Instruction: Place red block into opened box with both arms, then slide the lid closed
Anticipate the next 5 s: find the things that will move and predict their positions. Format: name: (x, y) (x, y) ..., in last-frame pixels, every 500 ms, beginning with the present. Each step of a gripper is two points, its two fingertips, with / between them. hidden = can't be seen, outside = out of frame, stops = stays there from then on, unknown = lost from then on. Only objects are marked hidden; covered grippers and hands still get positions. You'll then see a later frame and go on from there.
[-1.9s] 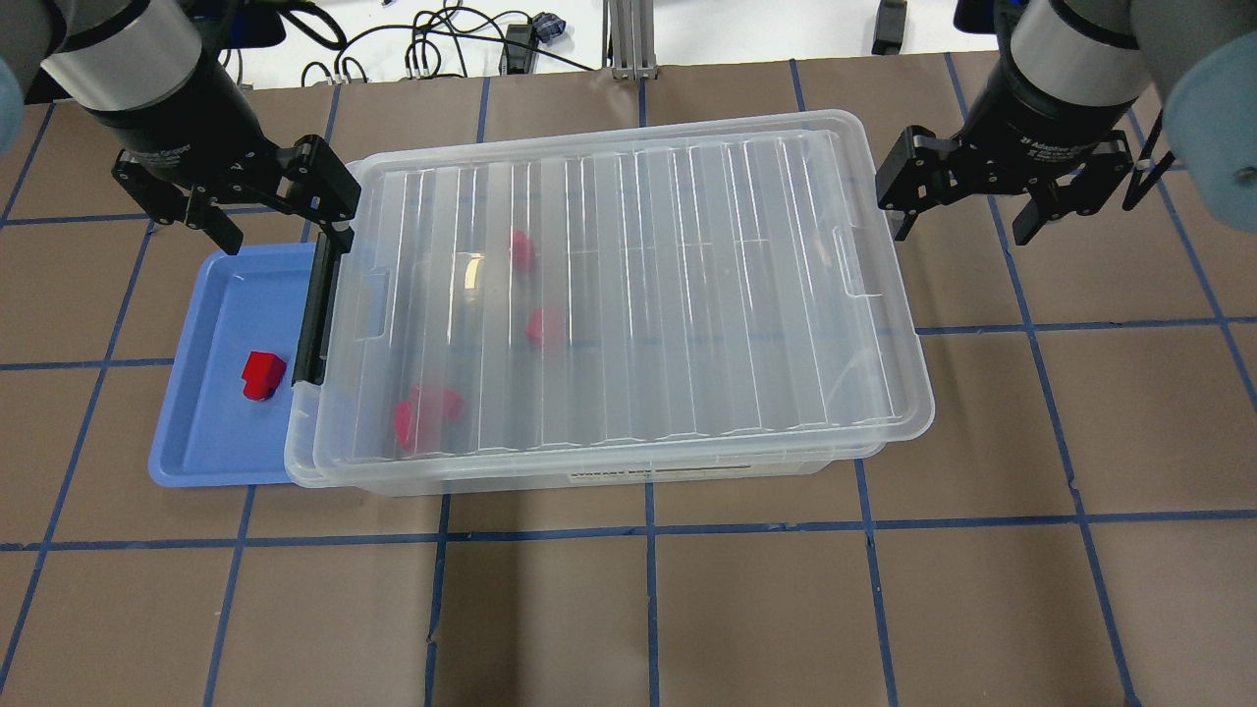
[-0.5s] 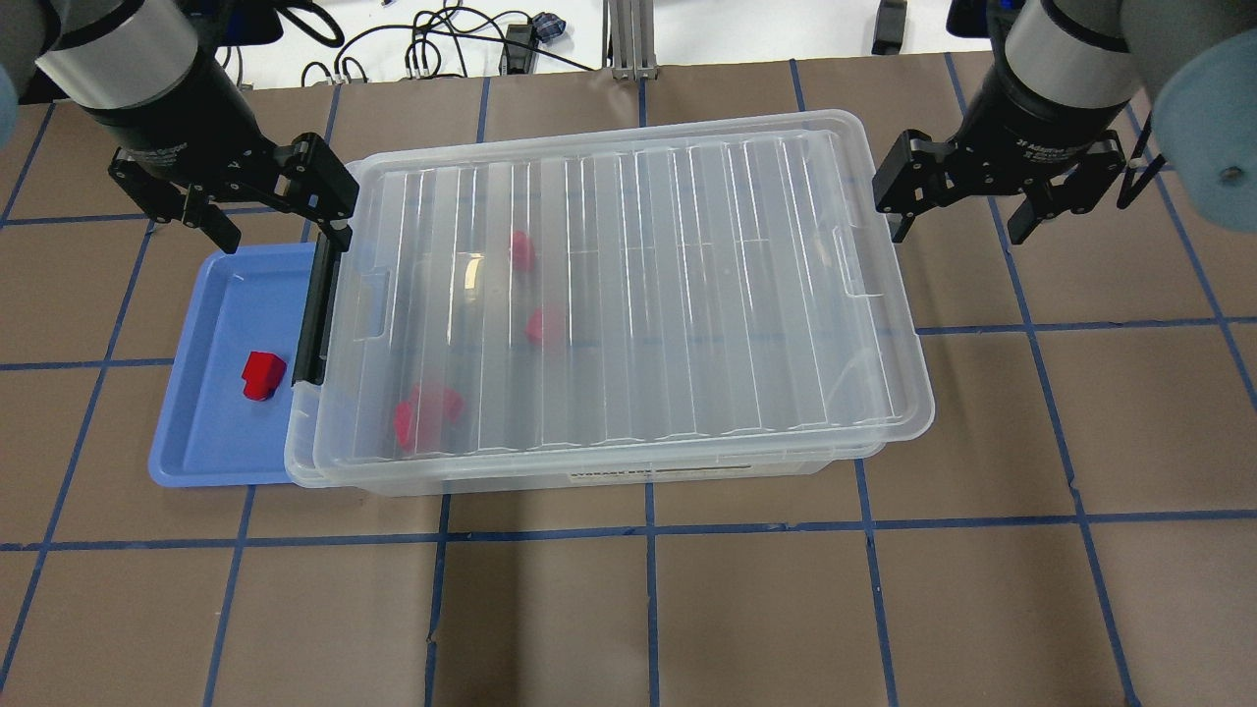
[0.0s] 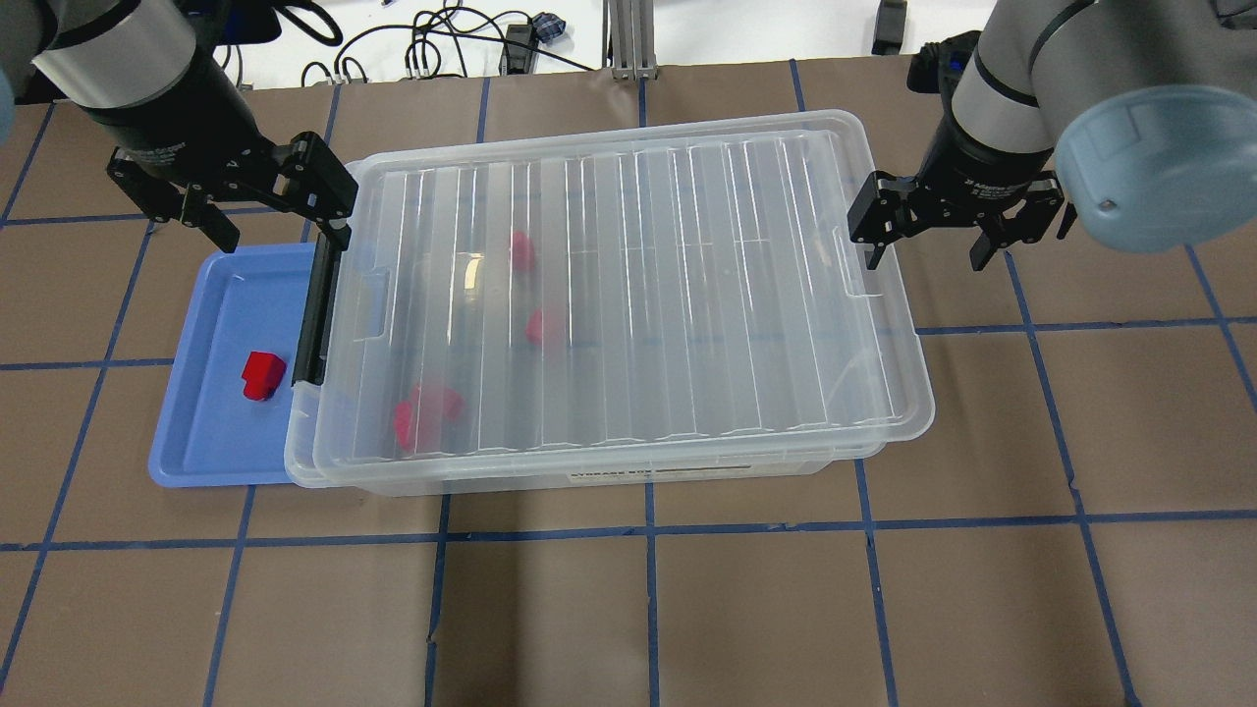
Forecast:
clear plastic lid: (615, 297) (615, 297) (615, 297) (615, 297) (623, 296) (675, 294) (728, 291) (771, 290) (791, 288) (800, 287) (803, 287)
robot's left gripper: (240, 244)/(343, 241) (240, 244)/(343, 242) (240, 247)/(342, 244) (242, 246)/(342, 243) (199, 278)/(298, 265) (146, 305)/(240, 282) (165, 298)/(243, 287) (191, 335)/(258, 335) (221, 365)/(283, 366) (241, 372)/(289, 374) (247, 353)/(271, 354)
robot's right gripper: (873, 264)/(969, 266) (875, 238)/(965, 242) (873, 243)/(960, 247) (871, 251)/(955, 256) (875, 251)/(959, 254) (919, 250)/(1004, 248) (984, 248)/(1069, 242) (1033, 248)/(1118, 238) (1053, 245)/(1138, 232) (1061, 241)/(1146, 226) (1062, 240)/(1147, 224)

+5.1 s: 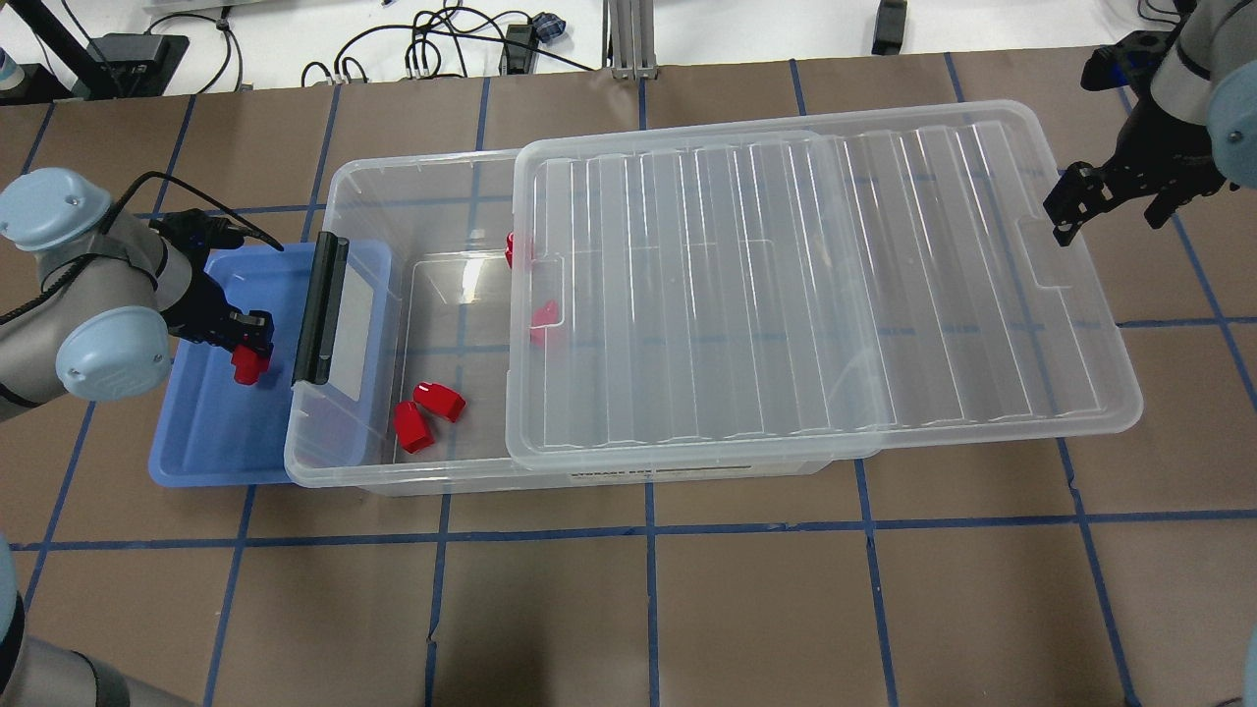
red block: (249, 361) (216, 288) (314, 263) (393, 295) (437, 316) (452, 344) (453, 354) stops
robot's left gripper: (244, 348)/(268, 350) (206, 279)/(233, 281) (302, 242)/(332, 243) (394, 292)/(422, 291) (431, 305)/(456, 303) (443, 337)/(468, 335) (441, 345)/(470, 343) (408, 311)/(476, 307) (364, 257)/(444, 253) (299, 204)/(394, 203) (300, 217)/(395, 214)
robot's right gripper: (1062, 240)/(1147, 224) (1062, 240)/(1147, 224) (1073, 220)/(1161, 203) (1097, 188)/(1193, 174) (1099, 192)/(1198, 181) (1094, 200)/(1191, 190) (1094, 201)/(1190, 191) (1093, 203)/(1189, 192) (1094, 203)/(1190, 193) (1098, 207)/(1192, 197) (1121, 240)/(1209, 232)

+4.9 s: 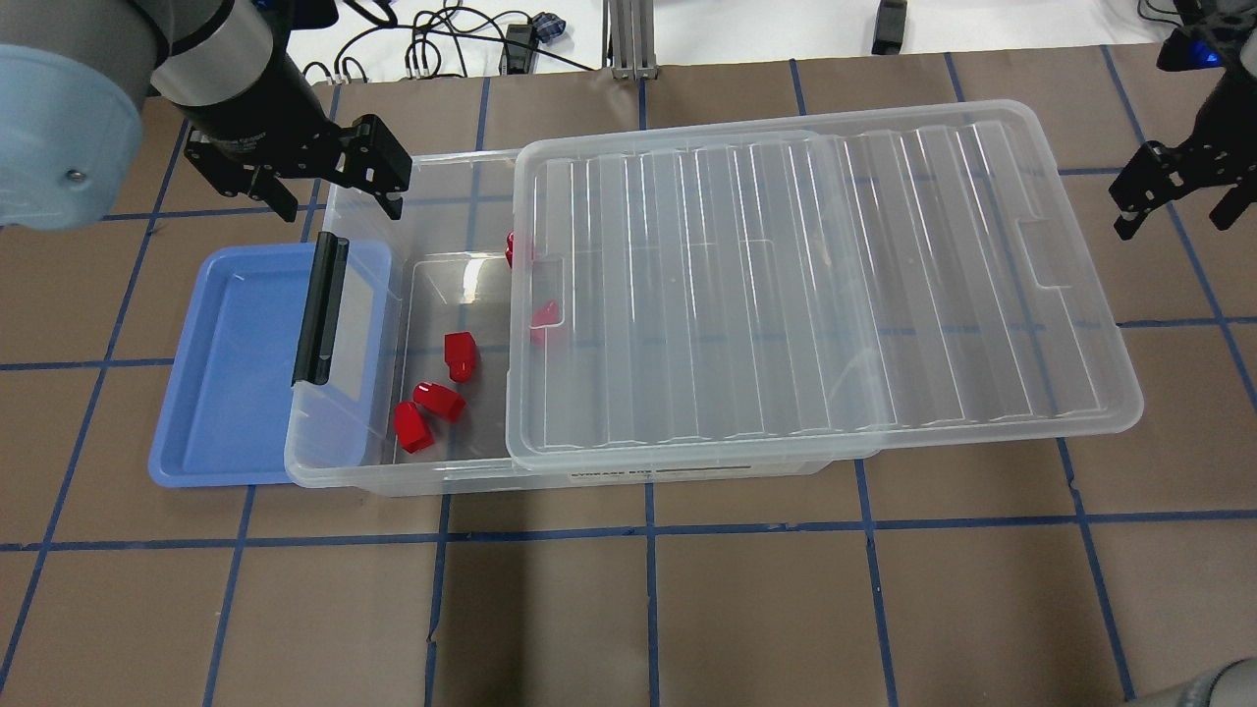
clear plastic lid: (803, 287) (803, 287) (789, 288) (746, 291) (696, 293) (654, 295) (629, 296) (619, 297) stops
robot's left gripper: (299, 214)/(395, 211) (314, 238)/(406, 236) stops
robot's right gripper: (1123, 235)/(1211, 227) (1104, 263)/(1188, 256) (1081, 267)/(1164, 259) (1031, 260)/(1114, 253) (970, 256)/(1054, 251) (938, 258)/(1021, 253) (913, 259)/(996, 255) (903, 260)/(987, 256) (910, 241)/(996, 236) (936, 187)/(1031, 183) (925, 198)/(1028, 201)

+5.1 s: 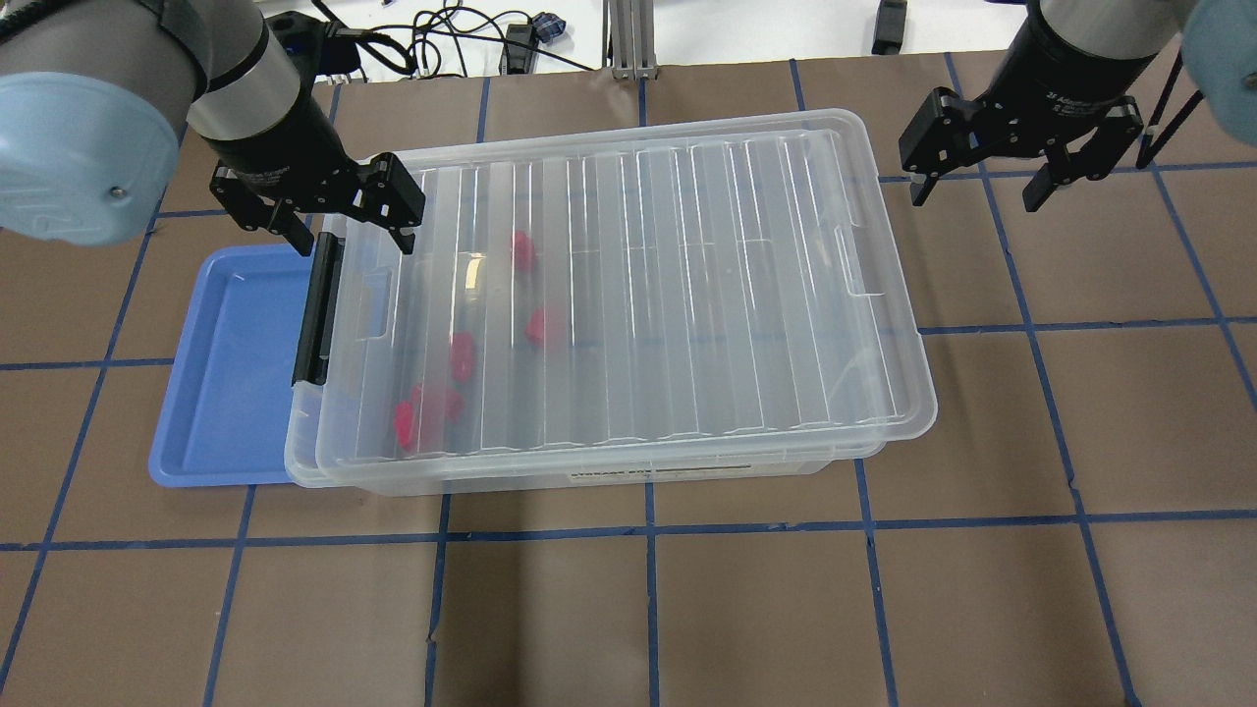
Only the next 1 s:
robot's right gripper: (918, 201)/(1021, 207) (876, 217)/(981, 222) (889, 234)/(996, 238)

